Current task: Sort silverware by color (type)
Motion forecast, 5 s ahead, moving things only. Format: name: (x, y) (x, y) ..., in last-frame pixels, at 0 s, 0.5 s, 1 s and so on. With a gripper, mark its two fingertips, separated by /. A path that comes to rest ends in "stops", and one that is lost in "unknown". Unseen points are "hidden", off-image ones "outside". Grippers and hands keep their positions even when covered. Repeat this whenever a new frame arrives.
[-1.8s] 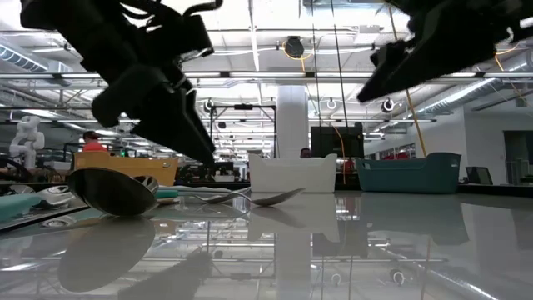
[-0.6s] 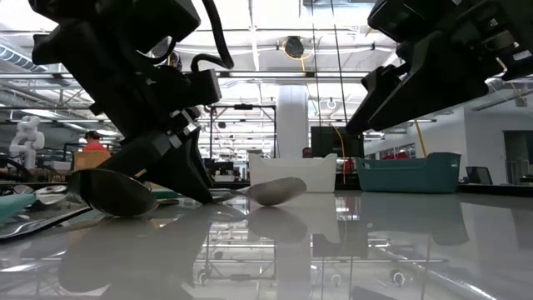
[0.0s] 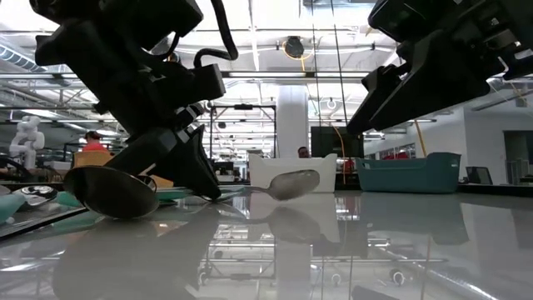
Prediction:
teal-handled spoon: (238, 189) (248, 157) (251, 82) (275, 7) (315, 0) (338, 0) (350, 0) (370, 9) (366, 26) (345, 31) (339, 32)
robot's left gripper: (218, 191)/(218, 193) (237, 160)/(237, 161) (223, 98)/(225, 99) outside outside outside outside (352, 2)/outside (335, 31)/(352, 12) (330, 27)/(350, 13) (331, 23)/(353, 11)
robot's right gripper: (371, 125)/(349, 131) (374, 129)/(352, 135) (428, 142)/(393, 147) (380, 61)/(353, 83) outside/(329, 15) outside/(326, 16) outside (367, 39)/(366, 41) (367, 79)/(367, 79) (338, 84)/(339, 84) (337, 86)/(339, 86)

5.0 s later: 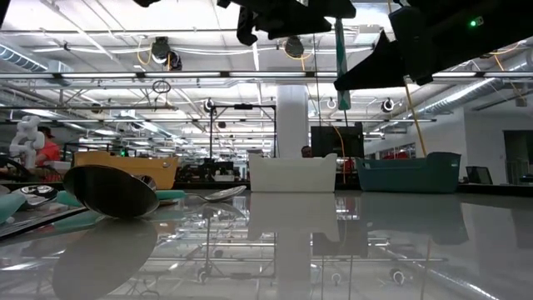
teal-handled spoon: (339, 32) (339, 32) (409, 10) (434, 3) (445, 2) (436, 19) (413, 47) (389, 76) (384, 101) (392, 122) (400, 144)
robot's left gripper: (331, 23)/(353, 11) (341, 17)/(343, 16) outside outside outside outside (317, 16)/(317, 8) (305, 83)/(306, 82) (288, 122)/(290, 123) (291, 119)/(293, 119) (294, 114)/(296, 114)
robot's right gripper: (337, 86)/(339, 86) (338, 89)/(340, 88) (380, 58)/(366, 70) (442, 16)/(403, 45) (436, 20)/(416, 33) (432, 18)/(421, 26) (384, 32)/(383, 34) (372, 83)/(374, 82) (403, 131)/(406, 130) (430, 160)/(432, 158) (424, 154)/(426, 152)

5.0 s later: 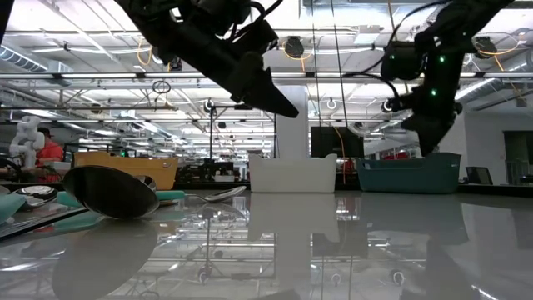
teal-handled spoon: (400, 144) (406, 163) (409, 162) (408, 169) (408, 169) (408, 169) (403, 170) (398, 170) stops
teal plastic bin: (408, 174) (408, 174) (408, 174) (408, 174) (408, 174) (408, 174) (402, 174) (396, 174) stops
robot's left gripper: (294, 114)/(296, 114) (295, 113)/(297, 113) (296, 112)/(298, 111) (296, 111)/(298, 111) (297, 110)/(299, 109) (299, 108)/(300, 107) (299, 108)/(300, 107) (299, 108)/(300, 107) (295, 113)/(296, 113) (254, 151)/(259, 152) (236, 135)/(244, 133)
robot's right gripper: (424, 154)/(426, 152) (449, 135)/(450, 133) (463, 148)/(462, 144) (454, 143)/(452, 136) (461, 141)/(461, 136) (466, 140)/(466, 139) (459, 146)/(459, 146) (447, 149)/(447, 149) (422, 130)/(422, 130) (407, 139)/(407, 139) (396, 117)/(396, 117)

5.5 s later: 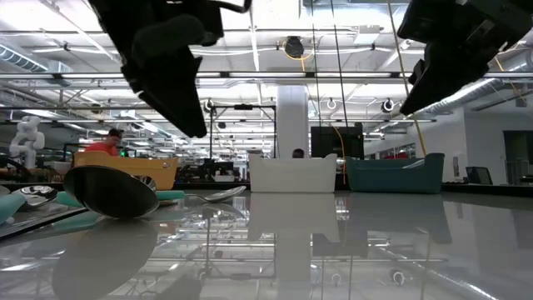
black-handled spoon: (75, 212) (75, 212) (75, 212) (75, 212) (75, 212) (76, 212) (86, 208) (117, 195) (149, 104) (170, 41) (173, 19)
large steel serving spoon: (111, 193) (111, 193) (111, 193) (111, 193) (111, 193) (111, 195) (125, 196) (181, 193) stops
robot's left gripper: (195, 135)/(203, 136) (154, 121)/(159, 116) (107, 124)/(103, 110) (111, 177)/(123, 165) (96, 198)/(118, 187) (97, 216)/(122, 207) (114, 214)/(121, 214) (145, 197)/(146, 197) (189, 87)/(189, 87) (196, 46)/(196, 46) (195, 5)/(195, 5)
robot's right gripper: (404, 111)/(404, 111) (398, 122)/(398, 122) (401, 104)/(401, 104) (417, 94)/(417, 94) (431, 82)/(431, 83) (431, 82)/(431, 82) (434, 84)/(434, 85) (438, 83)/(437, 84) (439, 86)/(438, 86) (431, 82)/(431, 82) (412, 30)/(412, 30)

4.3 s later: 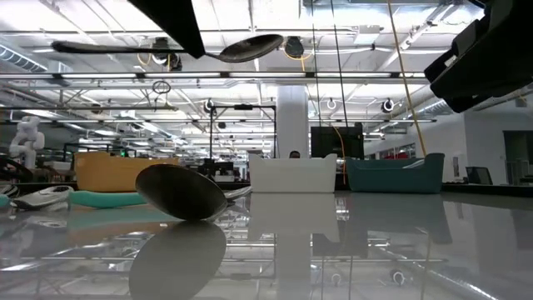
black-handled spoon: (168, 49) (172, 28) (175, 7) (152, 66) (133, 112) (124, 137) (126, 151) (131, 151) hidden hidden hidden
robot's left gripper: (199, 56)/(199, 56) (194, 19)/(194, 19) (188, 8)/(188, 8) (163, 67)/(163, 67) (141, 112)/(141, 112) (135, 137)/(135, 137) (134, 156)/(134, 156) (145, 154)/(145, 154) (143, 149)/(146, 154) (141, 145)/(150, 154) (176, 138)/(188, 142)
robot's right gripper: (439, 88)/(439, 88) (419, 50)/(418, 50) (405, 46)/(405, 46) (373, 76)/(373, 76) (357, 98)/(357, 98) (352, 100)/(352, 100) stops

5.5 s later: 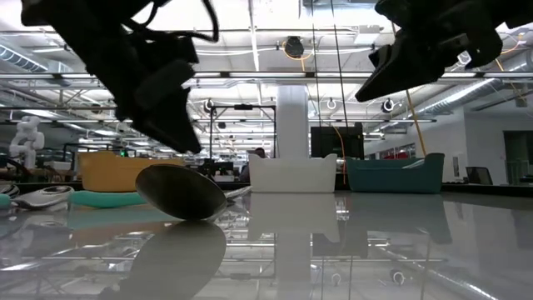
teal-handled spoon: (160, 197) (160, 197) (159, 197) (171, 171) (206, 105) (241, 39) (272, 0) (296, 0) (304, 0) (312, 1) (344, 18)
robot's left gripper: (187, 151)/(200, 152) (182, 176)/(194, 179) (176, 185)/(187, 193) (177, 198)/(188, 208) (195, 180)/(197, 182) (253, 49)/(256, 48) outside outside outside outside (311, 6)/outside
robot's right gripper: (357, 98)/(357, 98) (361, 106)/(360, 106) (366, 148)/(366, 148) (365, 154)/(365, 154) (365, 154)/(365, 154) (314, 89)/(314, 89) (291, 59)/(290, 63) (285, 38)/(282, 50) (288, 2)/(282, 16) (290, 22)/(288, 28) (332, 72)/(330, 73)

